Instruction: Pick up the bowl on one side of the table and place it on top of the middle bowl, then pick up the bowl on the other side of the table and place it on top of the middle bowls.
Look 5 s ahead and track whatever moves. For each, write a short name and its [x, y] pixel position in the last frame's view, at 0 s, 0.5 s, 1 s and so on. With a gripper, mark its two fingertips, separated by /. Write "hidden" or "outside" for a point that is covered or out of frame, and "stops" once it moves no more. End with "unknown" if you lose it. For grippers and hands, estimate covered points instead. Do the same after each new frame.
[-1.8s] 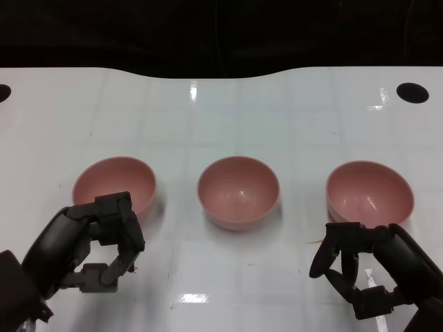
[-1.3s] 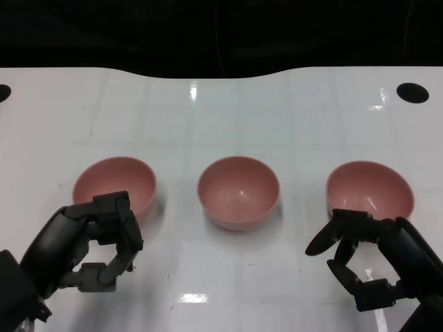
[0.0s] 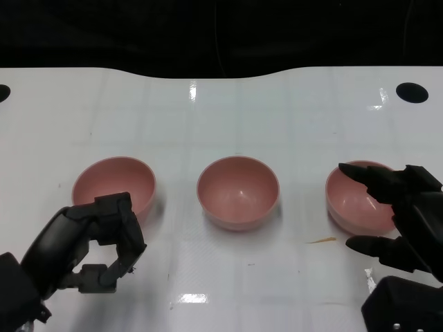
pink bowl: [370, 198] [370, 198] [370, 198] [370, 198] [374, 198] [368, 184] [360, 158] [328, 152] [290, 150] [252, 148] [248, 161]
right gripper: [346, 242]/[338, 165] [355, 249]/[343, 172] [358, 250]/[344, 179] [360, 247]/[345, 185] [355, 246]/[344, 205] [351, 225]/[345, 196] [341, 202]/[340, 175] [315, 197]/[313, 169] [285, 196]/[280, 168] [255, 195]/[247, 166] [251, 205]/[240, 177]

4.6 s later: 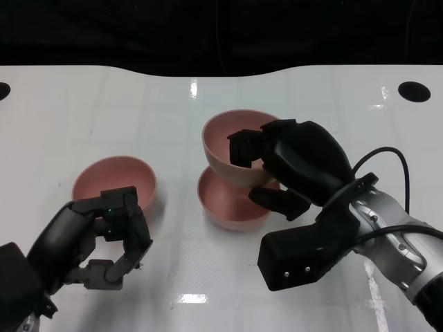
pink bowl: [244, 148] [249, 164] [248, 178] [238, 178] [230, 177] [234, 188] stops
left gripper: [151, 241]/[144, 248] [152, 241]/[145, 249] [153, 242]/[146, 250] [156, 243]/[148, 249] [161, 245]/[152, 249] [161, 247]/[152, 250] [159, 246]/[151, 250] [157, 245]/[149, 250] [154, 243]/[145, 249] [150, 241]/[143, 248] [144, 235]/[137, 236]
right gripper: [249, 194]/[240, 165] [251, 208]/[240, 180] [250, 219]/[239, 191] [241, 219]/[224, 186] [233, 220]/[209, 188] [236, 225]/[211, 181] [242, 229]/[216, 173] [247, 233]/[221, 165] [267, 252]/[242, 173] [298, 273]/[270, 213] [311, 270]/[290, 251]

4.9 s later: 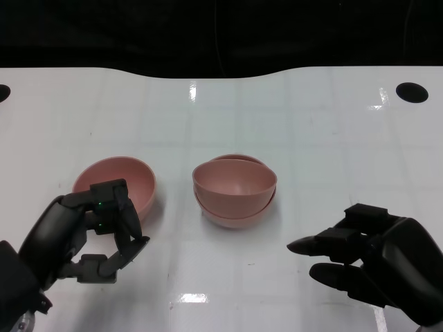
pink bowl: [115, 193] [115, 193] [115, 193] [115, 193] [115, 193] [113, 193] [106, 194] [108, 189] [120, 167] [131, 145] [147, 128]
left gripper: [148, 238]/[138, 239] [129, 225]/[133, 228] [136, 237]/[155, 192] [131, 235]/[150, 189] [126, 234]/[145, 185] [121, 233]/[139, 189] [115, 232]/[128, 207] [113, 226]/[122, 202] [123, 208]/[130, 180] [133, 191]/[137, 157] [147, 176]/[150, 139]
right gripper: [309, 271]/[287, 246] [319, 268]/[303, 273] [332, 266]/[325, 286] [330, 268]/[324, 288] [329, 269]/[323, 289] stops

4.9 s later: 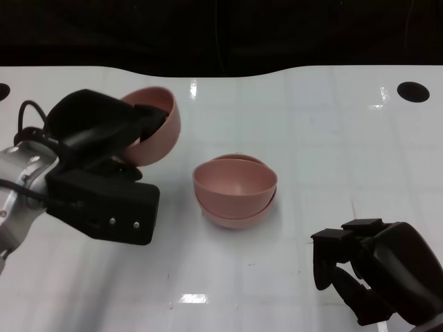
pink bowl: [141, 127] [175, 130] [210, 134] [230, 144] [236, 151] [235, 170] stops
left gripper: [141, 176]/[143, 139] [169, 175]/[175, 140] [196, 174]/[207, 141] [213, 179]/[226, 150] [219, 185]/[231, 159] [220, 187]/[240, 175] [217, 189]/[243, 160] [214, 192]/[246, 145] [210, 194]/[249, 131] [188, 195]/[220, 154] [165, 195]/[190, 177]

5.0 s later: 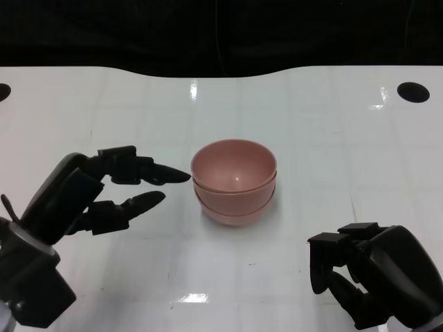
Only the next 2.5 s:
left gripper: [165, 195]/[190, 177] [140, 213]/[160, 218] [132, 232]/[144, 239] [145, 239]/[140, 248] [140, 246]/[132, 252] [145, 245]/[136, 251]

